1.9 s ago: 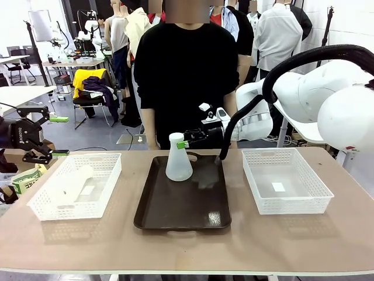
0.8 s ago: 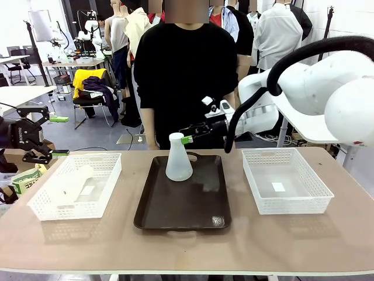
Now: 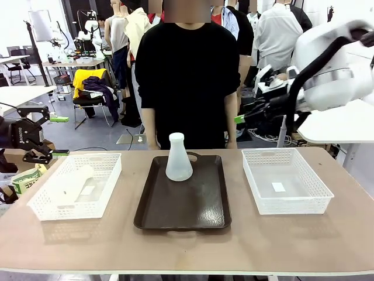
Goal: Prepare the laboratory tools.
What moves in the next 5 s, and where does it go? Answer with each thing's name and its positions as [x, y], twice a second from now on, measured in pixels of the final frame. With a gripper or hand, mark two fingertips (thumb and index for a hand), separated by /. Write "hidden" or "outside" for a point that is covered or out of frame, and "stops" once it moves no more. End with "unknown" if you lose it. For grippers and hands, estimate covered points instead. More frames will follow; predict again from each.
hand on the left: [159, 153]/[155, 160] [161, 152]/[157, 159] [138, 138]/[134, 135] [110, 119]/[99, 119] [109, 131]/[93, 141] [110, 129]/[95, 139] [112, 130]/[98, 140] [114, 132]/[101, 142] [115, 132]/[102, 141] stops
hand on the right: [227, 152]/[231, 159] [233, 151]/[236, 158] [244, 150]/[247, 157] [247, 149]/[250, 156] stops
robot's left gripper: [67, 122]/[69, 152] [67, 122]/[69, 152] [67, 122]/[69, 152] [67, 122]/[69, 152] [67, 122]/[69, 152] [67, 122]/[69, 152] [84, 127]/[73, 152] [82, 154]/[56, 165] [77, 161]/[50, 164] [81, 166]/[57, 165] [79, 169]/[56, 167]
robot's right gripper: [247, 109]/[237, 119] [262, 107]/[249, 118] stops

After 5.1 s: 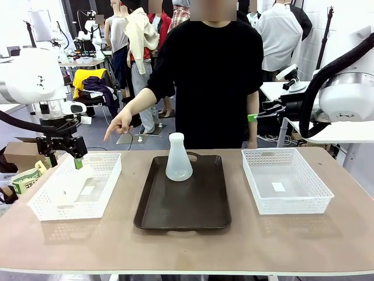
hand on the left: [117, 131]/[104, 141] [119, 131]/[105, 140] [120, 131]/[107, 140] [124, 132]/[116, 135] [133, 135]/[129, 136] [152, 142]/[148, 146] [171, 149]/[168, 155] [175, 150]/[172, 157] stops
robot's left gripper: [79, 169]/[56, 167] [80, 161]/[60, 154] [85, 163]/[69, 158] [87, 167]/[71, 163] [91, 174]/[76, 170] [95, 176]/[80, 171] [96, 177]/[82, 172] [95, 177]/[84, 174] stops

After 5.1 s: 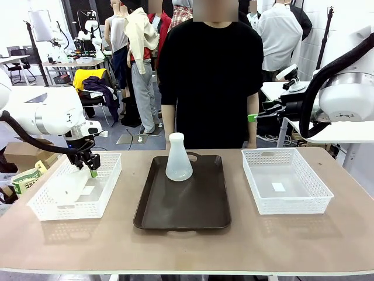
translucent plastic conical flask: [70, 184] [72, 184] [76, 177] [78, 171] [74, 166] [76, 164] [78, 162] [80, 160] [107, 157] [133, 155] [134, 159]
hand on the right: [247, 150]/[250, 157] [247, 150]/[250, 157] [244, 150]/[247, 157] [238, 143]/[239, 147] [224, 127]/[221, 122] [218, 129]/[216, 131] [211, 132]/[211, 140] [205, 134]/[206, 149] [207, 134]/[208, 149] stops
robot's left gripper: [95, 177]/[85, 174] [98, 175]/[87, 172] [105, 166]/[95, 164] [107, 157]/[97, 154] [107, 154]/[98, 150] [107, 153]/[97, 148] [107, 153]/[98, 149] [114, 150]/[107, 144] [151, 130]/[151, 121] [148, 142]/[161, 133] [146, 143]/[160, 132]

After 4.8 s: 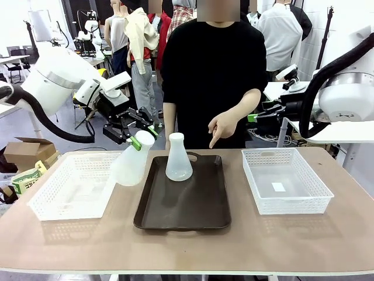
translucent plastic conical flask: [132, 160] [136, 157] [152, 169] [182, 139] [179, 153] [178, 171] [180, 177] [182, 183] [179, 186] stops
hand on the right: [209, 133]/[210, 148] [209, 132]/[210, 148] [209, 133]/[209, 148] [207, 133]/[207, 149] [212, 132]/[213, 148] [228, 131]/[226, 128] [236, 140]/[236, 143] [244, 150]/[247, 157] stops
robot's left gripper: [143, 147]/[158, 137] [146, 145]/[160, 135] [162, 164]/[174, 150] [192, 128]/[199, 113] [186, 138]/[193, 123] [182, 153]/[189, 139] [184, 156]/[191, 142] [187, 164]/[193, 151] [184, 168]/[189, 155] [183, 172]/[191, 155] [182, 173]/[193, 156]

